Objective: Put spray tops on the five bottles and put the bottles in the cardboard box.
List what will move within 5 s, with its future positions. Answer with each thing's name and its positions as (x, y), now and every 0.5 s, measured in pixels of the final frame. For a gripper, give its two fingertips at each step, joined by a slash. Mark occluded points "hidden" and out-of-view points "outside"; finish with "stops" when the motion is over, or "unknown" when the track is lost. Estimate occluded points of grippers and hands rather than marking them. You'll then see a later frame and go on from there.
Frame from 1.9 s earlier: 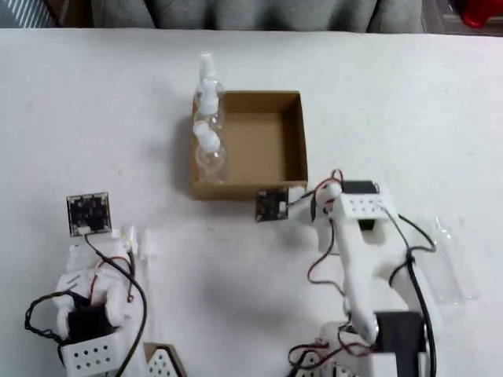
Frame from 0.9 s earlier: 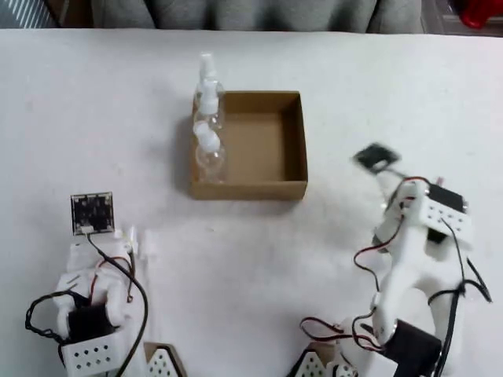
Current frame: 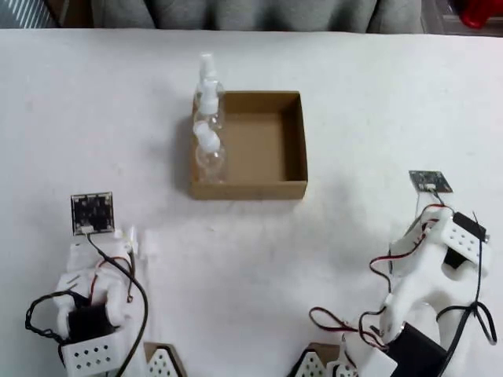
clear plastic bottle: hidden hidden hidden hidden hidden hidden (385, 245) (385, 245) (382, 249) (385, 246) (373, 233)
right gripper: (401, 240)/(435, 238) (402, 224)/(436, 224) (398, 212)/(432, 214) (393, 211)/(427, 212) (382, 217)/(416, 213) (377, 229)/(408, 214) (377, 249)/(402, 226) (377, 253)/(401, 229) (374, 257)/(397, 232) (372, 259)/(398, 232) (358, 239)/(388, 219)

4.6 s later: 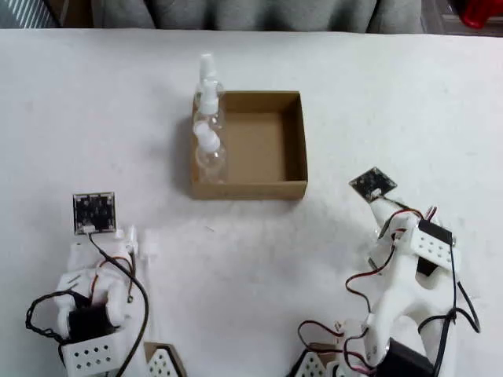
clear plastic bottle: (385, 245) (370, 230) (355, 216) (340, 201) (327, 197) (315, 194) (303, 190) (302, 192) (301, 195) stops
left gripper: (106, 247)/(116, 247) (106, 247)/(116, 247) (106, 247)/(116, 247) (106, 247)/(116, 247) (106, 247)/(115, 247) (106, 247)/(115, 247) (105, 247)/(115, 247) (109, 243)/(127, 244) (113, 238)/(140, 240) stops
right gripper: (372, 259)/(398, 232) (355, 234)/(385, 215) (338, 208)/(371, 198) (321, 182)/(358, 181) (308, 182)/(345, 178) (295, 181)/(333, 176) (282, 181)/(321, 174) (281, 184)/(319, 177) (280, 188)/(318, 181) stops

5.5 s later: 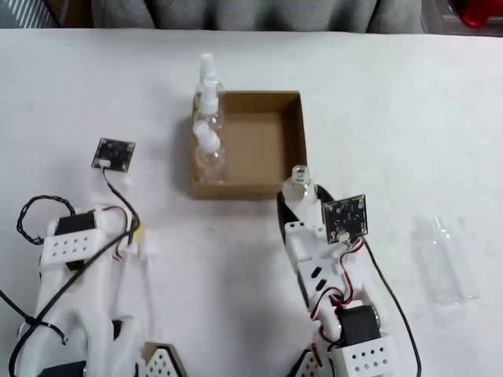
clear plastic bottle: (299, 198) (299, 198) (299, 198) (282, 193) (265, 188) (196, 221) (206, 229) (212, 224) stops
white spray top: (130, 258) (130, 258) (128, 258) hidden hidden (88, 156) (52, 115) (112, 137) (121, 134) (127, 135) (132, 136)
white spray top: (149, 259) (153, 261) (160, 265) stops
left gripper: (117, 239)/(138, 240) (122, 241)/(142, 243) (127, 243)/(145, 248) (119, 211)/(137, 214) (110, 178)/(129, 179) (74, 140)/(101, 133) (25, 106)/(57, 86) (82, 119)/(119, 104) (96, 117)/(130, 104) (102, 117)/(136, 106) (109, 118)/(142, 108)
right gripper: (279, 192)/(317, 185) (279, 192)/(317, 185) (279, 192)/(317, 185) (261, 190)/(299, 180) (242, 189)/(281, 176) (175, 236)/(204, 201) (186, 241)/(215, 210) (193, 236)/(222, 207) stops

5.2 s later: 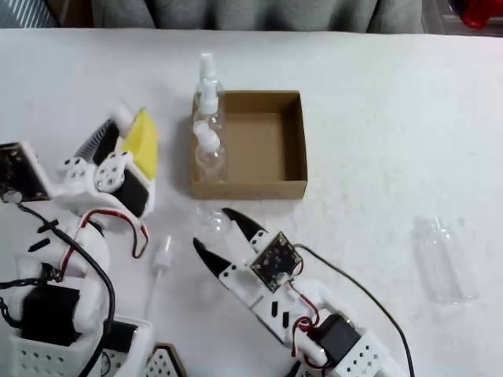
clear plastic bottle: (213, 225) (213, 225) (213, 225) (212, 225) (215, 225) (218, 223) (221, 221) (222, 221) (224, 221) (237, 207) (254, 190)
white spray top: (134, 137) (141, 132) (134, 141) (151, 155) (204, 177) (206, 185) (207, 192) (209, 195) (211, 197) (230, 183) (253, 164)
left gripper: (112, 118)/(144, 108) (116, 109)/(148, 101) (108, 120)/(143, 111) (127, 134)/(160, 126) (192, 163)/(220, 164) (193, 172)/(222, 173) (194, 180)/(223, 181) (195, 184)/(236, 192) (196, 188)/(250, 203) (195, 193)/(236, 205) (193, 198)/(216, 205)
right gripper: (194, 238)/(222, 208) (193, 238)/(222, 208) (193, 238)/(222, 208) (193, 240)/(222, 210) (196, 240)/(224, 208) (198, 238)/(228, 207) (201, 237)/(231, 205) (203, 237)/(232, 204) (206, 236)/(234, 204) (218, 217)/(251, 191) (234, 192)/(272, 175)

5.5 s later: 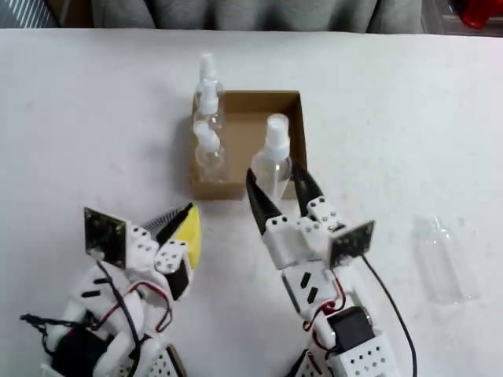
clear plastic bottle: (271, 173) (234, 159) (202, 151) (189, 166) (232, 141) (277, 112) (291, 98) (284, 97) (280, 99) (280, 101) (280, 105)
white spray top: (276, 145) (238, 128) (205, 117) (195, 134) (247, 115) (298, 88) (307, 68) (294, 68) (285, 73) (283, 77) (283, 80)
left gripper: (191, 203)/(196, 206) (201, 205)/(208, 208) (210, 205)/(219, 208) (213, 196)/(223, 197) (194, 188)/(202, 189) (148, 187)/(154, 187) (109, 203)/(116, 201) (115, 208)/(121, 207) stops
right gripper: (249, 168)/(293, 159) (211, 152)/(256, 134) (178, 143)/(223, 117) (168, 162)/(213, 138) (214, 134)/(261, 120) (263, 100)/(309, 96) (276, 82)/(316, 83) (268, 84)/(305, 85) (264, 90)/(300, 88) (263, 94)/(299, 91) (263, 97)/(299, 94)

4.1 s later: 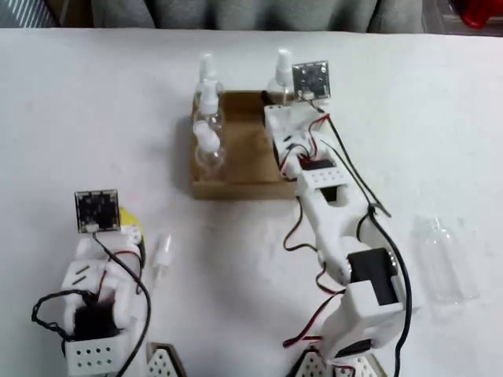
clear plastic bottle: (280, 99) (280, 102) (280, 105) (280, 108) (278, 108) stops
white spray top: (284, 74) (283, 77) (283, 81) (282, 84) (280, 84) (278, 83) stops
right gripper: (263, 91)/(299, 89) (263, 95)/(299, 92) (263, 98)/(298, 95) (263, 101)/(298, 98) (261, 101)/(296, 98) stops

